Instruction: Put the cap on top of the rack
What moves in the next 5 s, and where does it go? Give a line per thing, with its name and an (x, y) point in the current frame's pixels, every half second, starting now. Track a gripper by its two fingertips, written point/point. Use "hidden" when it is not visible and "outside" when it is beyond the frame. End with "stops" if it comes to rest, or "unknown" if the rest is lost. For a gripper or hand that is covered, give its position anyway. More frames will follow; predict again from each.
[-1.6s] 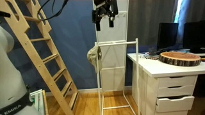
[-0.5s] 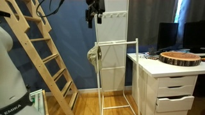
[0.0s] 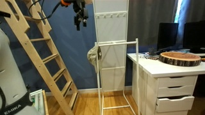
khaki baseball cap: (94, 57) (94, 57) (94, 57) (94, 57) (94, 57) (94, 58) (94, 58) (94, 58) (95, 57) (95, 56) (95, 53)
gripper: (85, 27)/(79, 30) (89, 34)/(82, 37) (94, 37)/(85, 39) (98, 46)/(88, 45) (97, 47)/(87, 46) (98, 47)/(88, 46) (98, 50)/(89, 49) (99, 53)/(90, 51) (97, 53)/(90, 52) (94, 52)/(92, 52) (92, 45)/(92, 45)

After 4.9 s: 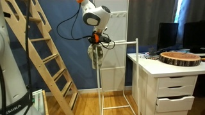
khaki baseball cap: (95, 54) (97, 45) (99, 35) (99, 31) (101, 30) (106, 28) (109, 26) (113, 26) (115, 29) (117, 33) (115, 35)
gripper: (93, 47)/(92, 46) (90, 35)/(90, 35) (95, 21)/(95, 21) (96, 21)/(95, 21) (98, 20)/(97, 20) (102, 17)/(101, 17) (104, 11)/(104, 11) (109, 15)/(109, 15) (110, 22)/(110, 22) (110, 25)/(110, 25) (106, 31)/(106, 32)

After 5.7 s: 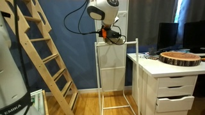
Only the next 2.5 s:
khaki baseball cap: (113, 39) (114, 39) (115, 40) (115, 41) (116, 42) (116, 43)
gripper: (104, 38)/(104, 38) (105, 40)/(103, 39) (107, 39)/(101, 39) (109, 42)/(100, 40) (110, 44)/(100, 40) (111, 24)/(99, 23)

